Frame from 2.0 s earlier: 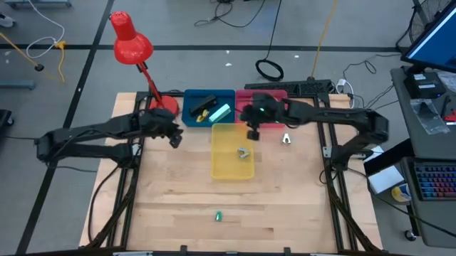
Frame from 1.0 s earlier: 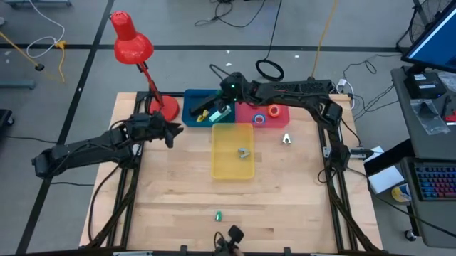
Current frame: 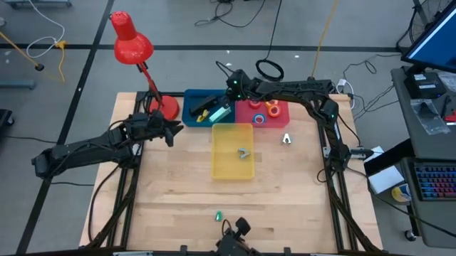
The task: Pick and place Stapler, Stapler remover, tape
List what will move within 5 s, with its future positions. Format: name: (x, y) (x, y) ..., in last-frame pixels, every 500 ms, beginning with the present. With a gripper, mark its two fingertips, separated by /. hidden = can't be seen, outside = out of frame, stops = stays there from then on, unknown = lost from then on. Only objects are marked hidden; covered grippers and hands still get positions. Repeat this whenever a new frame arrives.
robot's left gripper: (181, 122)/(184, 126) (181, 121)/(184, 126) (181, 121)/(184, 126) (180, 119)/(183, 123) (180, 119)/(183, 123) (180, 119)/(183, 123) (185, 119)/(186, 123) (191, 123)/(193, 129) (208, 158)/(210, 164) (214, 188)/(217, 195) (213, 209)/(215, 213)
robot's right gripper: (225, 95)/(227, 93) (225, 96)/(229, 93) (232, 102)/(235, 98) (269, 124)/(274, 120) (290, 135)/(297, 130) (296, 140)/(303, 137) (294, 141)/(300, 139) (284, 140)/(288, 139) (282, 138)/(285, 134) stops

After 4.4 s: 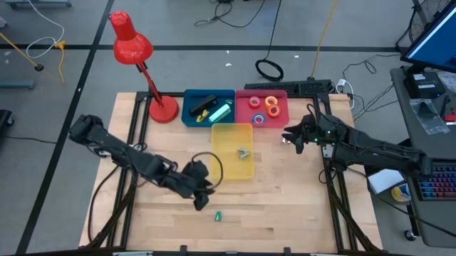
robot's left gripper: (213, 184)/(216, 190) (214, 205)/(216, 210) (217, 216)/(219, 219) (217, 215)/(222, 218) (217, 217)/(226, 218) (221, 217)/(231, 217) (221, 216)/(231, 216) (216, 216)/(226, 215) (217, 217)/(222, 217) (215, 216)/(220, 216) (200, 203)/(205, 202)

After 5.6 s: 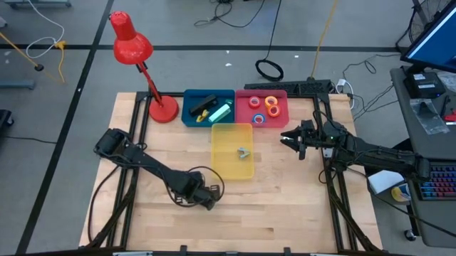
robot's left gripper: (201, 198)/(206, 197) (202, 199)/(207, 198) (200, 200)/(205, 200) (199, 201)/(204, 201) (199, 200)/(205, 200) (199, 199)/(211, 200) (200, 200)/(211, 202) (199, 202)/(203, 203) (206, 178)/(208, 179) (206, 113)/(208, 113) (210, 107)/(212, 107)
robot's right gripper: (280, 140)/(281, 135) (280, 140)/(281, 135) (280, 140)/(281, 135) (280, 140)/(281, 135) (280, 140)/(281, 135) (280, 140)/(281, 135) (280, 140)/(281, 134) (280, 140)/(281, 134) (280, 139)/(281, 134) (281, 131)/(283, 126) (281, 130)/(283, 126)

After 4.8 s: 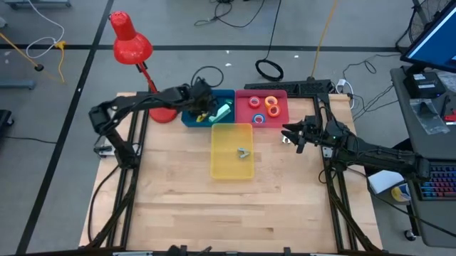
robot's left gripper: (205, 105)/(207, 106) (211, 108)/(213, 109) (210, 106)/(213, 108) (211, 107)/(215, 110) (214, 101)/(217, 105) (202, 104)/(205, 109) (189, 115)/(191, 119) (179, 125)/(180, 129) (172, 128)/(172, 133) stops
robot's right gripper: (281, 131)/(283, 126) (281, 130)/(283, 126) (281, 130)/(283, 126) (283, 126)/(284, 120) (279, 128)/(281, 122) (281, 132)/(284, 126) (282, 134)/(288, 131) (284, 135)/(291, 133) (286, 139)/(292, 138) stops

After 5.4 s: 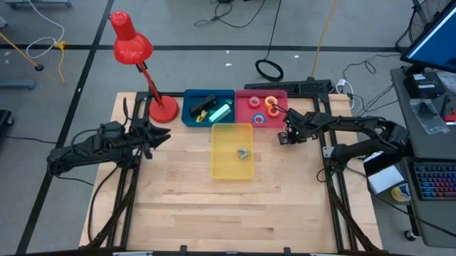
light blue staple remover: hidden hidden (254, 135) (236, 136) (234, 140) (236, 140) stops
robot's left gripper: (171, 130)/(172, 135) (172, 131)/(172, 136) (172, 131)/(172, 136) (172, 131)/(172, 136) (172, 131)/(172, 136) (172, 131)/(172, 136) (172, 137)/(172, 142) (175, 140)/(175, 146) (177, 142)/(177, 148) stops
robot's right gripper: (289, 141)/(291, 141) (281, 150)/(282, 150) (255, 136)/(256, 135) (237, 135)/(237, 134) (235, 140)/(235, 139) (238, 137)/(239, 134) (238, 133)/(239, 129) (252, 118)/(253, 114) (272, 124)/(273, 120) (284, 132)/(285, 129) (282, 145)/(283, 142)

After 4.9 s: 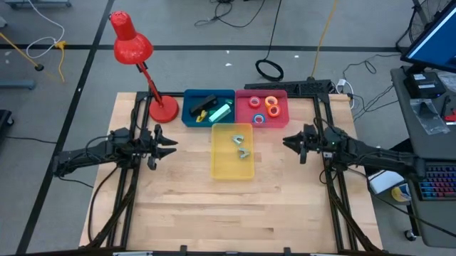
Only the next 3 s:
robot's right gripper: (283, 142)/(283, 139) (281, 150)/(282, 147) (284, 146)/(284, 142) (284, 155)/(284, 151) stops

